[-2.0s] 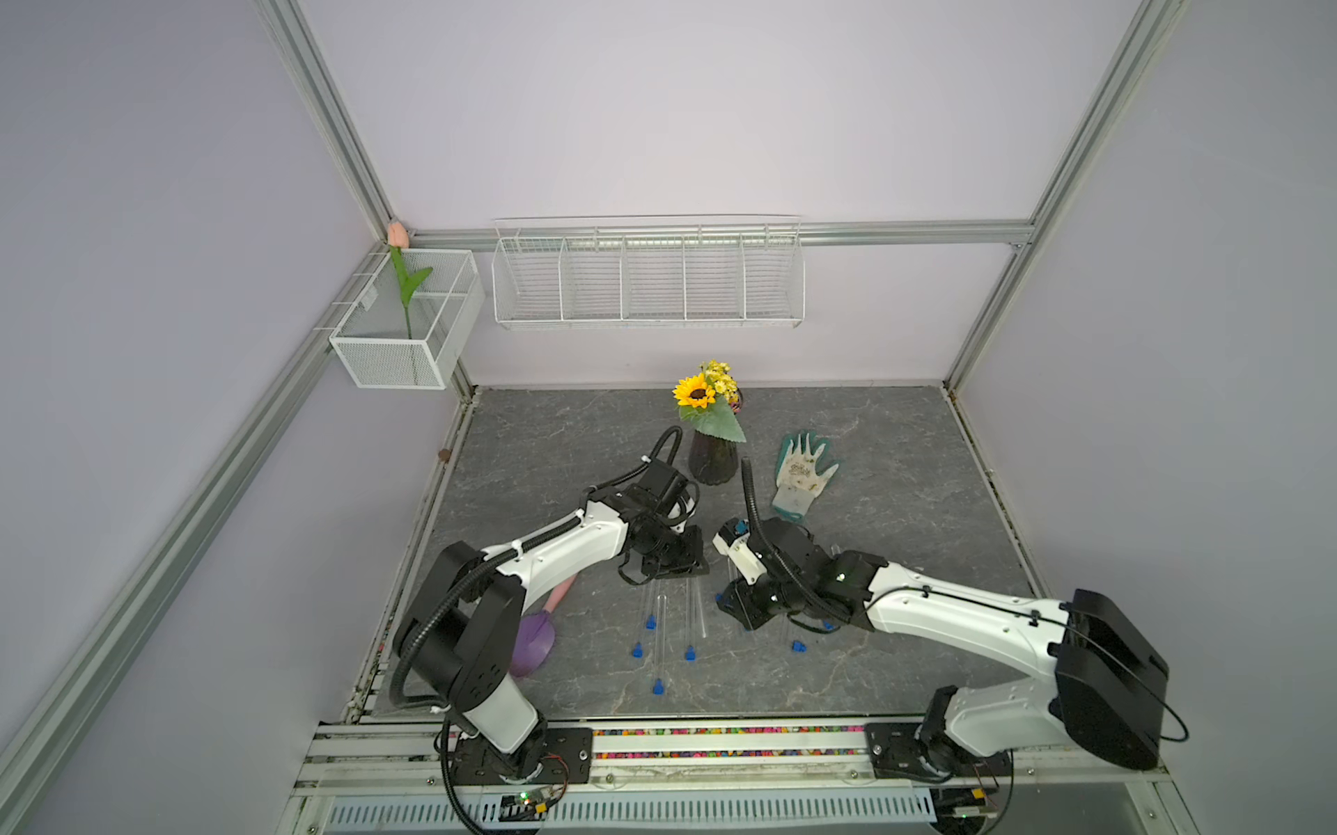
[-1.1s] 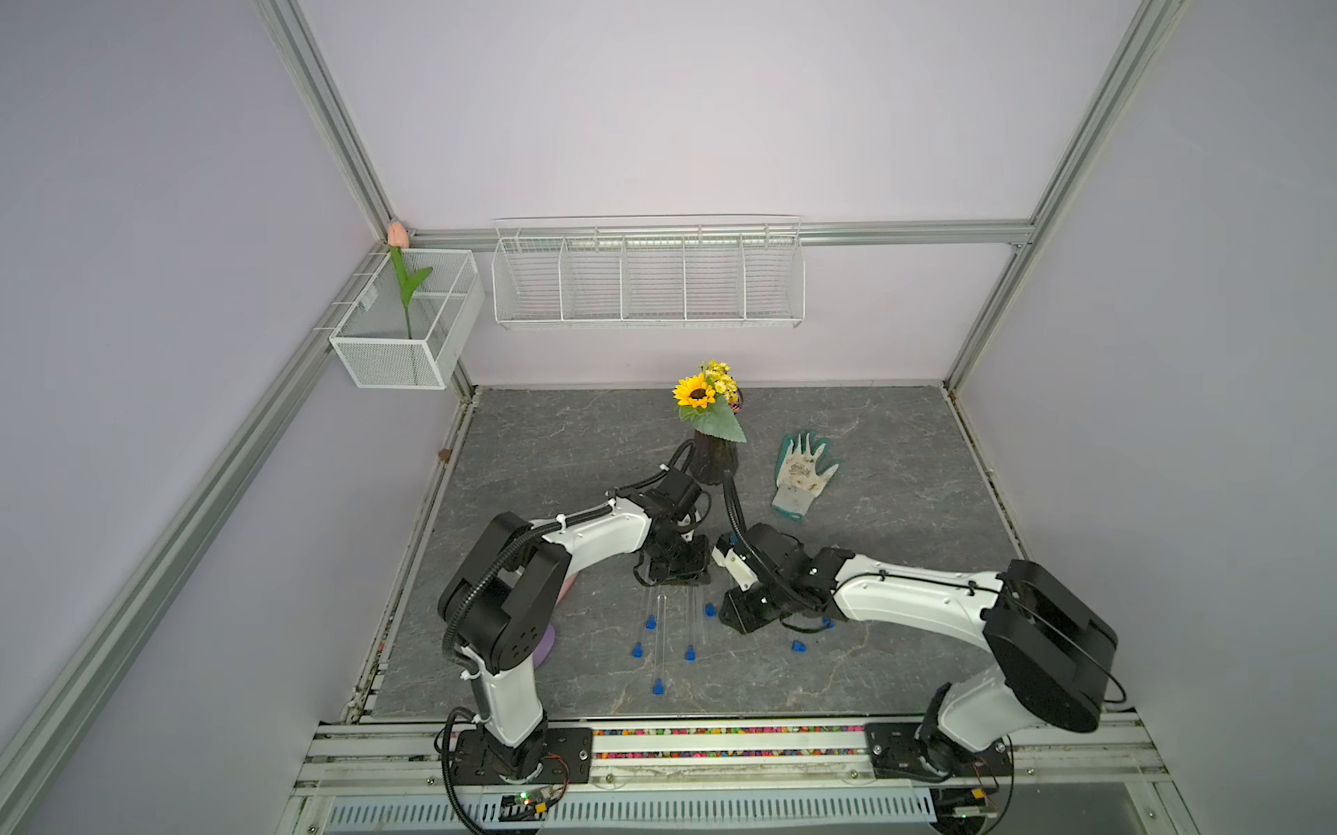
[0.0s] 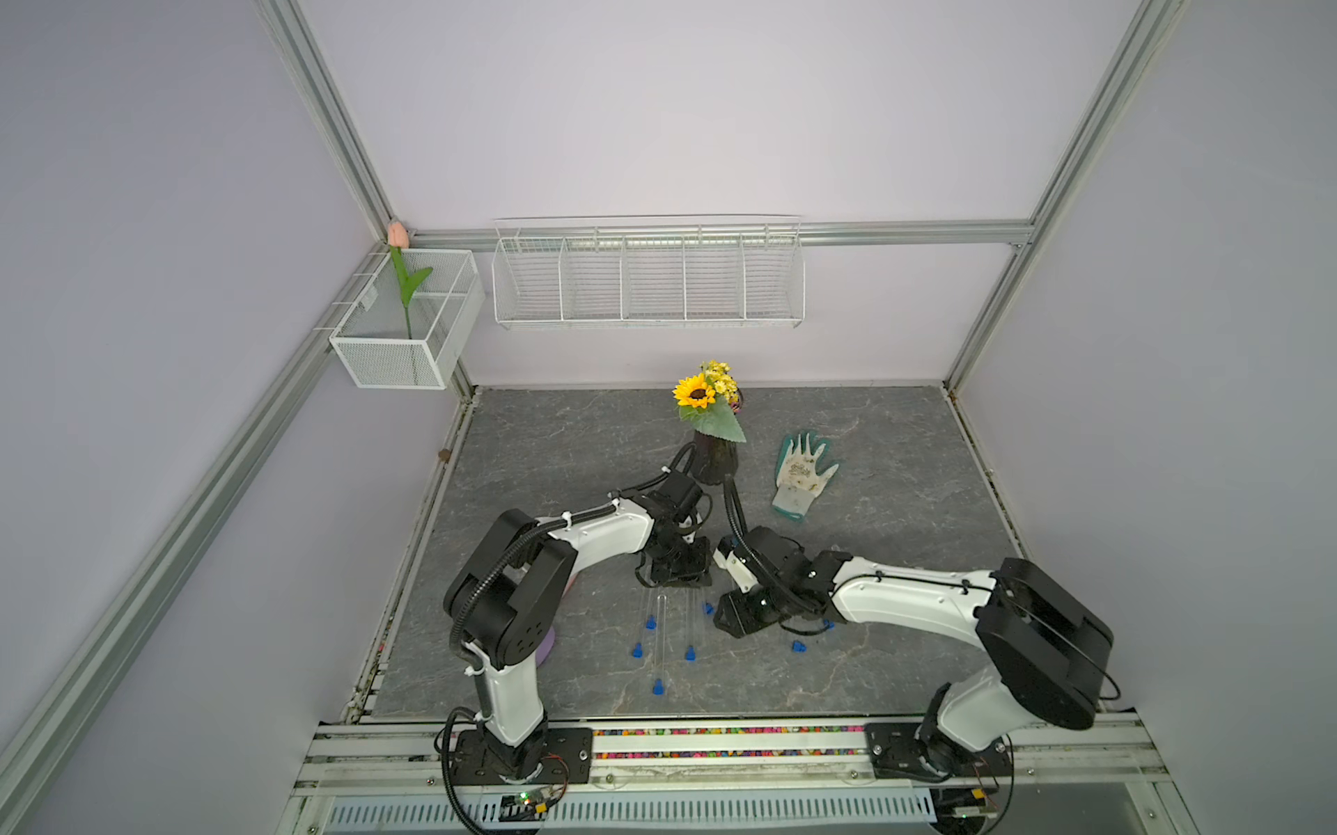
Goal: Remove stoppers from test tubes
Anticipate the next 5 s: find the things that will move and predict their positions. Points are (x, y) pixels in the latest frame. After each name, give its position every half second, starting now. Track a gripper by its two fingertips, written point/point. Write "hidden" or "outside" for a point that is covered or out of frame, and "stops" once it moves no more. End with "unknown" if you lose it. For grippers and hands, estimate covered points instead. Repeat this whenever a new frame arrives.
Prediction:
left gripper: (698, 582)/(704, 576) (698, 582)/(705, 576) (698, 582)/(708, 573) (699, 576)/(709, 565) (700, 565)/(709, 551) (683, 567)/(694, 544) (653, 584)/(664, 548) (621, 605)/(628, 561) stops
right gripper: (714, 622)/(716, 610) (714, 624)/(716, 612) (714, 623)/(716, 611) (717, 619)/(718, 606) (737, 613)/(730, 598) (765, 608)/(751, 582) (766, 605)/(747, 570) (728, 605)/(708, 575) (691, 619)/(673, 590) (680, 629)/(664, 601) (682, 633)/(667, 606)

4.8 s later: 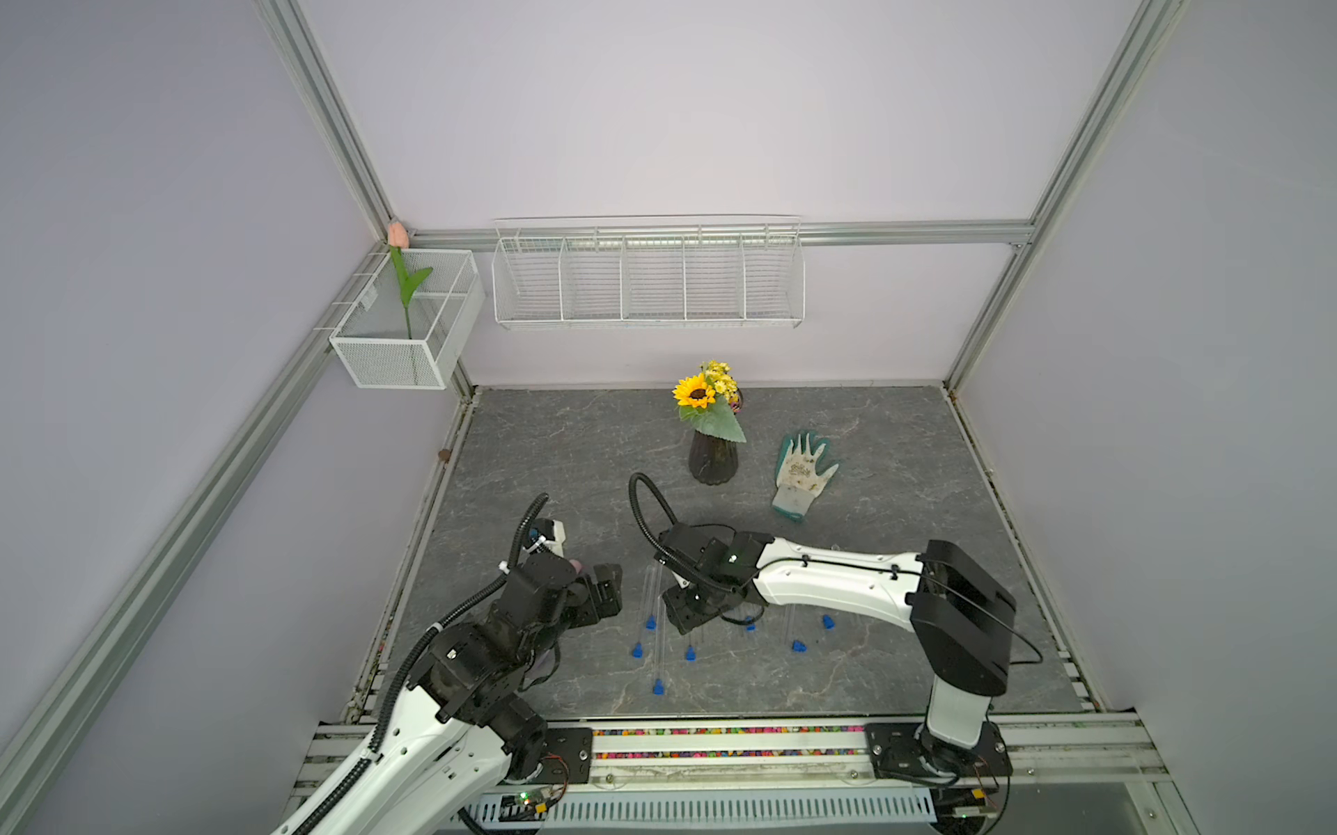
clear test tube: (689, 612) (689, 612) (691, 612) (699, 610) (706, 608) (706, 597) (737, 557) (739, 549) (734, 546) (730, 545) (722, 541)
blue stopper: (689, 653) (689, 653) (693, 653) (712, 650) (723, 650) (723, 641) (752, 610) (756, 603) (750, 602) (744, 601) (736, 595)
left gripper: (616, 612)/(621, 568) (618, 612)/(623, 568) (612, 608)/(613, 562) (611, 607)/(609, 562) (615, 608)/(617, 563) (639, 610)/(650, 570) (691, 572)/(712, 545) (721, 549)/(739, 526) (722, 541)/(733, 526) (723, 536)/(728, 526) (714, 530)/(718, 522)
right gripper: (681, 633)/(666, 605) (683, 633)/(668, 607) (687, 633)/(676, 617) (693, 631)/(685, 621) (700, 631)/(692, 621) (704, 607)/(698, 599) (735, 566)/(733, 557) (737, 557)/(735, 549) (732, 555)/(730, 546) (728, 553)/(726, 544) (745, 561)/(734, 541)

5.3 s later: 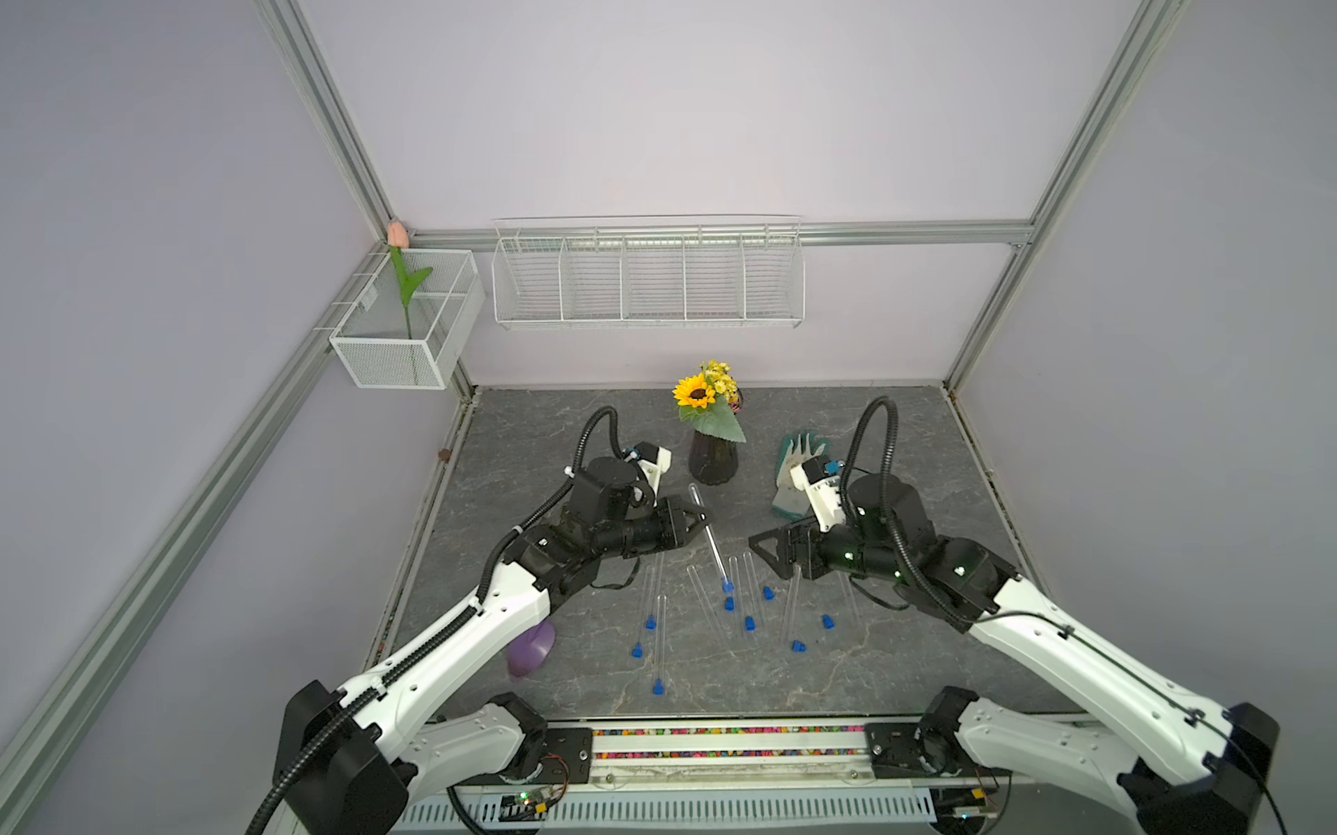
clear test tube: (710, 536) (688, 518) (672, 508) (668, 503) (666, 503) (666, 503) (666, 503) (666, 503) (669, 506) (674, 511) (661, 514)
blue stopper: (727, 587) (717, 559) (712, 539) (712, 534) (708, 534) (708, 532) (708, 533) (708, 534) (711, 537) (716, 542) (721, 552)
left gripper: (702, 524)/(704, 516) (678, 509)/(681, 501) (659, 502)/(663, 494) (656, 499)/(660, 491) (656, 499)/(660, 491) (654, 499)/(658, 491) (656, 499)/(660, 491) (656, 499)/(660, 491) (659, 501)/(664, 493) (663, 506)/(667, 498) (648, 507)/(652, 499)
right gripper: (773, 572)/(748, 539) (765, 571)/(745, 542) (741, 565)/(729, 543) (716, 555)/(712, 538) (707, 550)/(708, 536) (703, 546)/(706, 534) (700, 542)/(704, 530) (702, 540)/(704, 531) (705, 541)/(707, 535) (712, 548)/(715, 541) (717, 561)/(721, 552)

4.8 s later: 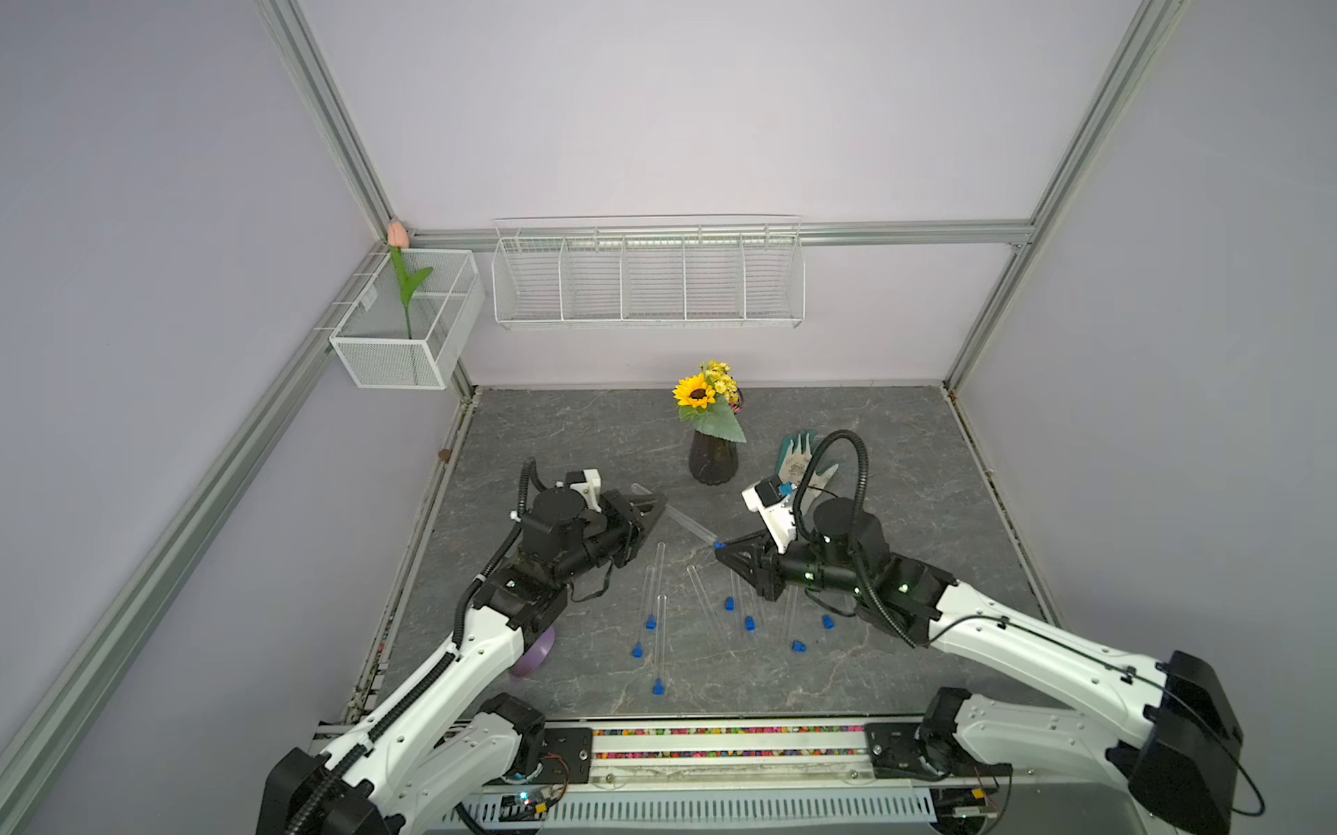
clear test tube: (675, 514) (639, 514) (652, 542) (664, 570) (668, 582) (678, 582) (688, 581) (693, 580) (694, 580) (699, 580) (706, 580)
left gripper: (660, 507)/(664, 499) (629, 507)/(633, 499) (646, 539)/(651, 531) (663, 570)/(669, 563) (668, 582)/(675, 576) (676, 581)/(683, 574) (684, 579)/(690, 573) stops
right gripper: (714, 553)/(719, 545) (721, 572)/(725, 564) (709, 595)/(711, 587) (698, 618)/(696, 611) (696, 626)/(694, 620) (702, 628)/(699, 622) (708, 630)/(704, 623) (708, 630)/(704, 624) (709, 633)/(703, 624) (715, 634)/(706, 622) (719, 630)/(708, 614)

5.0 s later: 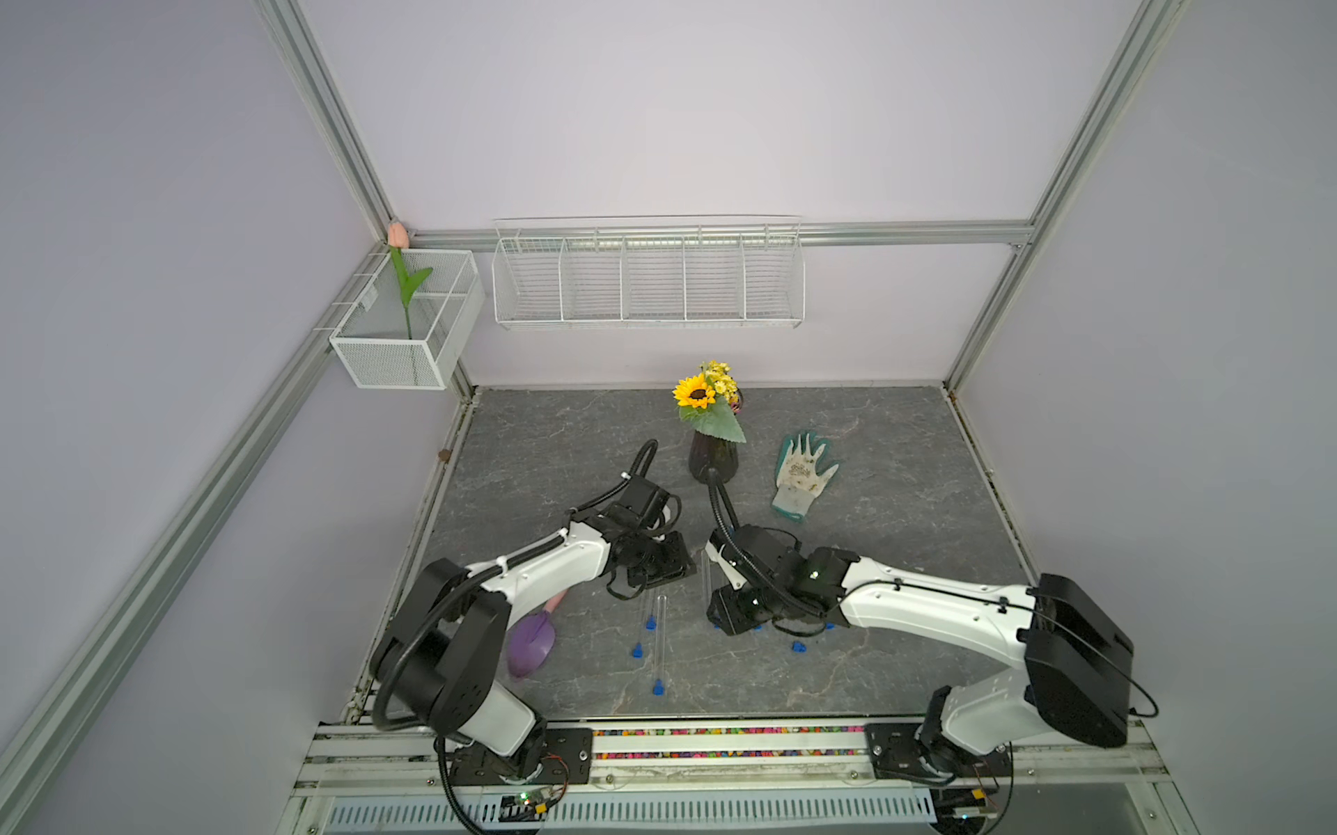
clear test tube: (660, 639) (660, 639) (660, 639) (664, 638) (678, 634) (683, 623) (695, 605) (693, 587) (688, 591) (683, 591) (664, 563)
blue stopper: (658, 687) (658, 687) (658, 687) (669, 685) (702, 675) (705, 665) (715, 650) (714, 636) (708, 639) (704, 639) (698, 602)
test tube with blue stopper: (656, 587) (656, 587) (656, 587) (652, 587) (637, 587) hidden (587, 589) stops
left gripper: (683, 578)/(696, 564) (653, 588)/(665, 561) (621, 610)/(633, 575) (616, 613)/(627, 577) (618, 609)/(628, 574) (624, 605)/(633, 571) (636, 598)/(650, 564) (661, 579)/(680, 550) (671, 571)/(689, 550) (671, 564)/(683, 551) (649, 542)/(657, 530)
right gripper: (719, 630)/(708, 614) (703, 654)/(684, 630) (657, 680)/(639, 655) (664, 677)/(652, 662) (679, 667)/(671, 659) (689, 654)/(683, 646) (699, 623)/(693, 615) (695, 603)/(690, 597) (692, 606)/(686, 598) (694, 607)/(687, 595) (738, 610)/(714, 582)

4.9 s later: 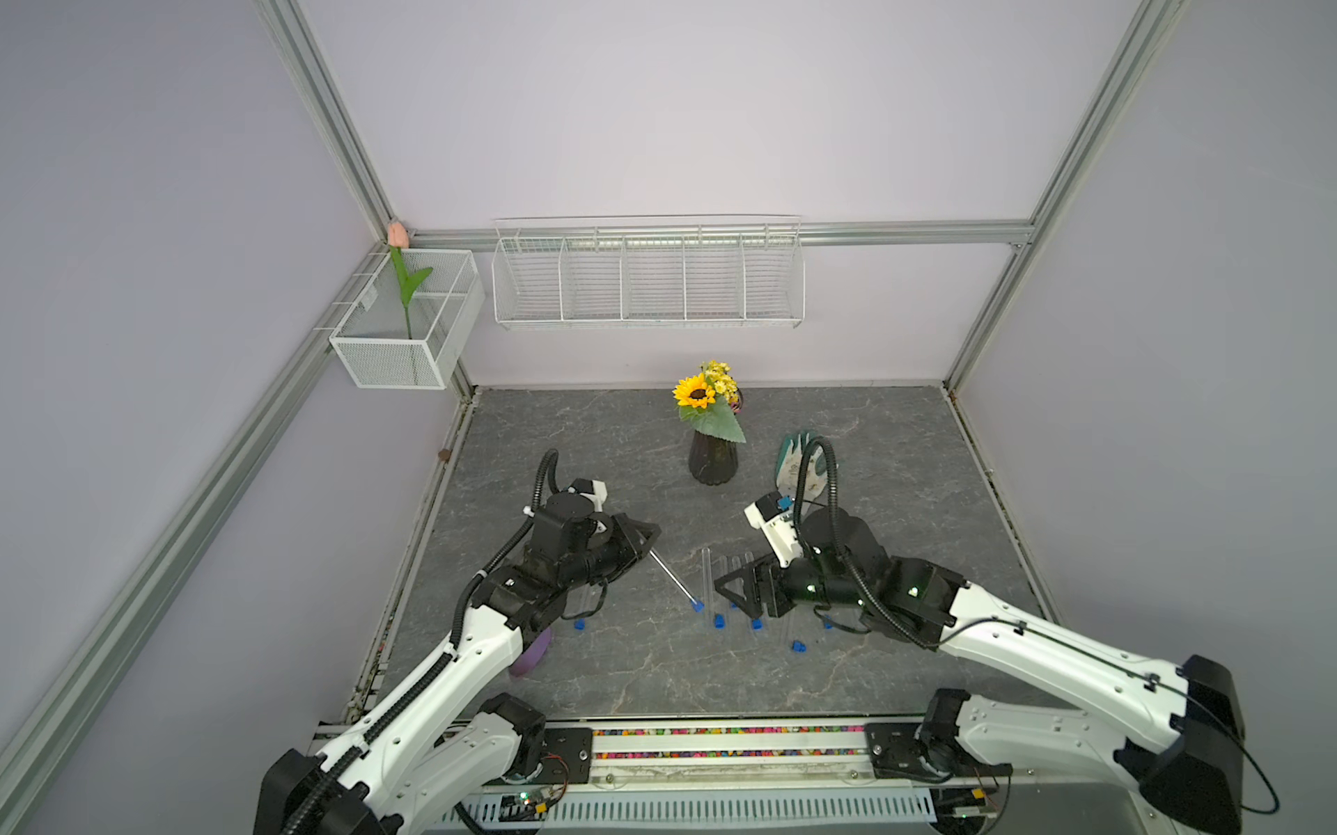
clear test tube: (662, 566) (675, 544) (675, 535) (675, 536) (675, 536) (677, 542) (648, 530) (645, 553) (646, 581) (648, 607) (654, 599)
blue stopper: (696, 605) (715, 577) (716, 564) (716, 568) (716, 568) (718, 571) (728, 577) hidden hidden hidden hidden
left gripper: (648, 545)/(656, 532) (656, 525)/(664, 514) (658, 520)/(666, 507) (660, 520)/(668, 507) (660, 520)/(668, 507) (658, 523)/(667, 511) (626, 519)/(634, 506) (627, 538)/(635, 528) (634, 561)/(643, 554) (642, 582)/(650, 578) (648, 578)/(658, 574)
right gripper: (739, 612)/(714, 582) (728, 602)/(708, 579) (712, 586)/(706, 572) (712, 576)/(712, 568) (712, 576)/(714, 568) (716, 578)/(716, 570) (726, 584)/(727, 575) (711, 597)/(712, 590) (694, 612)/(691, 605) (677, 626)/(673, 620) (679, 626)/(675, 620)

